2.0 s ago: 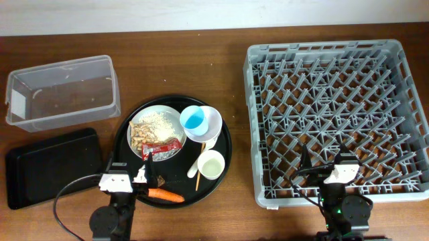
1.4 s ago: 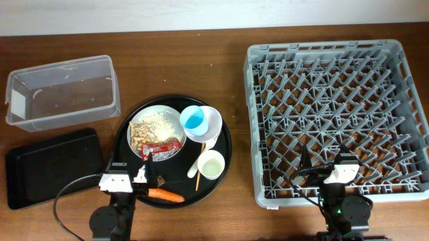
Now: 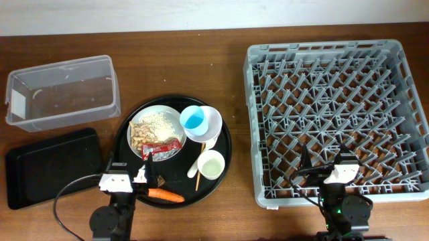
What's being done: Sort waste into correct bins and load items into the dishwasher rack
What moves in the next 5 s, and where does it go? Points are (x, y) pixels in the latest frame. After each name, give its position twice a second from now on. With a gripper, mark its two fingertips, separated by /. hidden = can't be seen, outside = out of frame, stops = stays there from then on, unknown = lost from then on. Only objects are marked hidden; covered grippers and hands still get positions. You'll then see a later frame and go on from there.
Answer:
light blue cup: (194, 120) (194, 120) (194, 120) (194, 120) (194, 120) (194, 120) hidden hidden (252, 136) (268, 127) (348, 139)
robot's left gripper: (113, 153)/(149, 153) (112, 153)/(149, 153) (109, 155)/(147, 155) (117, 150)/(153, 150) (160, 116)/(191, 121) (202, 118)/(202, 118) (223, 110)/(223, 110) (249, 130)/(249, 130) (250, 132)/(250, 132) (240, 127)/(244, 127) (161, 121)/(173, 119)
robot's right gripper: (305, 146)/(341, 145) (305, 146)/(341, 145) (307, 147)/(342, 147) (304, 153)/(339, 157) (302, 154)/(336, 157) (299, 156)/(332, 159) (310, 139)/(344, 143) (264, 154)/(274, 137) (259, 152)/(264, 139) (262, 147)/(269, 139) (358, 134)/(375, 143)

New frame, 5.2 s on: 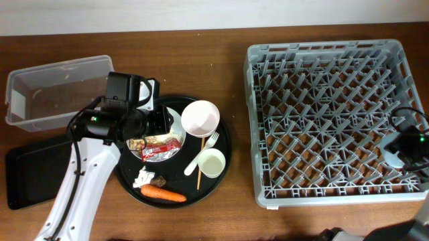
light blue cup: (395, 150) (392, 156) stops
cream white cup: (211, 164) (211, 164) (211, 164) (207, 145) (225, 127) (236, 125) (261, 126) (382, 130) (367, 139) stops
robot's left gripper: (160, 121)/(172, 120) (160, 122)/(172, 120) (178, 148)/(192, 148) (200, 157)/(200, 157) (220, 118)/(220, 118) (225, 122)/(225, 122) (195, 130)/(208, 130) (163, 132)/(180, 132) (163, 132)/(181, 132) (141, 141)/(160, 137) (128, 144)/(148, 137)
robot's right gripper: (390, 150)/(404, 163) (375, 141)/(401, 167) (292, 133)/(322, 132) (294, 133)/(325, 132) (258, 130)/(267, 112) (239, 139)/(239, 122) (257, 128)/(268, 121) (377, 127)/(395, 137) (347, 122)/(375, 141) (221, 118)/(247, 105) (217, 121)/(226, 120)

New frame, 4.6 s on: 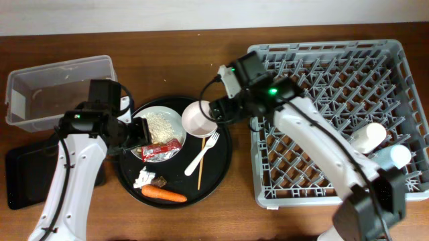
pink bowl: (200, 118) (204, 121) (265, 77) (416, 64) (377, 70) hidden hidden (351, 83) stops
white plastic fork: (202, 154) (202, 154) (202, 154) (202, 154) (202, 154) (202, 154) (202, 154) (203, 156) (207, 160) (211, 160) (214, 159)
robot's left gripper: (130, 143)/(151, 137) (128, 144)/(148, 137) (128, 144)/(148, 137) (128, 144)/(148, 137) (128, 143)/(149, 136) (126, 143)/(151, 135) (117, 148)/(144, 140) stops
robot's right gripper: (211, 115)/(236, 103) (221, 121)/(224, 121) (297, 73)/(297, 73) (417, 69)/(417, 69) (378, 81)/(379, 81) (346, 81)/(364, 86) (217, 122)/(252, 124) (195, 153)/(221, 159) (208, 157)/(215, 158) (208, 157)/(213, 158) (237, 132)/(245, 132)

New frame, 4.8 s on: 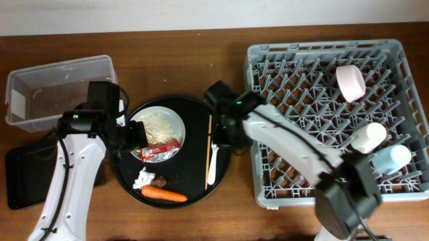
white plastic fork: (214, 159) (214, 159) (214, 159) (214, 159) (222, 154) (249, 133) (262, 138) (267, 145) stops
wooden chopstick: (208, 153) (208, 153) (208, 153) (208, 153) (208, 153) (206, 152) (206, 152) (206, 152) (209, 151) (234, 142) (264, 135)
robot's right gripper: (225, 143)/(231, 143) (211, 148)/(223, 146) (212, 153)/(223, 152) (210, 155)/(221, 155) (216, 155)/(220, 155) (226, 134)/(226, 134) (263, 135)/(273, 135) (205, 136)/(216, 134) (209, 150)/(210, 150) (245, 117)/(245, 117) (263, 134)/(272, 133)

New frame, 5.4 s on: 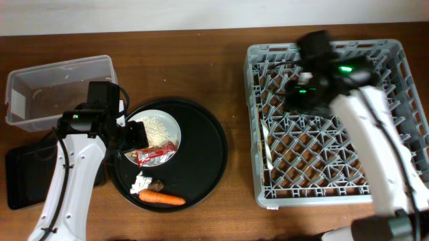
red foil wrapper: (156, 154) (156, 154) (156, 154) (156, 152) (138, 128) (121, 104) (96, 96) (95, 90) (97, 92) stops
crumpled white tissue: (141, 183) (141, 183) (141, 183) (141, 183) (141, 183) (141, 183) (141, 183) (141, 183) (141, 184) (135, 163) hidden
robot's left gripper: (115, 149)/(143, 141) (132, 160)/(160, 147) (148, 166)/(168, 140) (153, 163)/(166, 144) (158, 156)/(160, 153) (116, 101)/(116, 101) (71, 90)/(81, 82) (129, 165)/(148, 154) (135, 186)/(151, 178) (137, 157)/(137, 157) (80, 84)/(85, 81)
robot's right gripper: (289, 104)/(309, 107) (302, 114)/(328, 116) (303, 115)/(328, 117) (303, 116)/(328, 118) stops

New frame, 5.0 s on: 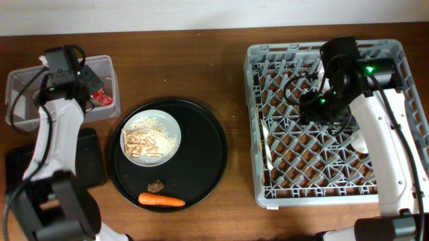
red foil wrapper: (99, 95) (100, 96) (101, 92) (130, 106) (129, 106) (129, 106) (129, 106) (129, 106) (129, 106) (130, 104) (133, 98)
crumpled white tissue: hidden hidden hidden (131, 120) (131, 120) (131, 120) (131, 120) (131, 120) (131, 120) (131, 118) (136, 109)
round black tray: (168, 155) (168, 155) (168, 155) (192, 171) stops
grey plate with food scraps: (151, 138) (151, 138) (151, 138) (175, 153) stops
orange carrot: (161, 200) (161, 200) (161, 200) (186, 216) stops
brown food lump: (156, 186) (156, 186) (156, 186) (179, 204) stops
clear plastic bin: (63, 93) (63, 93) (62, 94) (95, 103) (95, 103) (95, 103) (95, 103) (95, 103) (95, 103) (98, 99) (103, 91)
black rectangular bin: (55, 168) (55, 168) (55, 168) (55, 173) (55, 173) (58, 173) (70, 174) (70, 174) (70, 174) (64, 154) (64, 154)
robot's left gripper: (80, 84)/(85, 81) (82, 95)/(98, 84) (88, 117)/(105, 106) (116, 138)/(137, 127) (81, 148)/(105, 131) (101, 178)/(112, 167) (121, 181)/(134, 171) (74, 181)/(85, 166) (49, 173)/(49, 173) (66, 125)/(66, 125) (109, 119)/(109, 119)

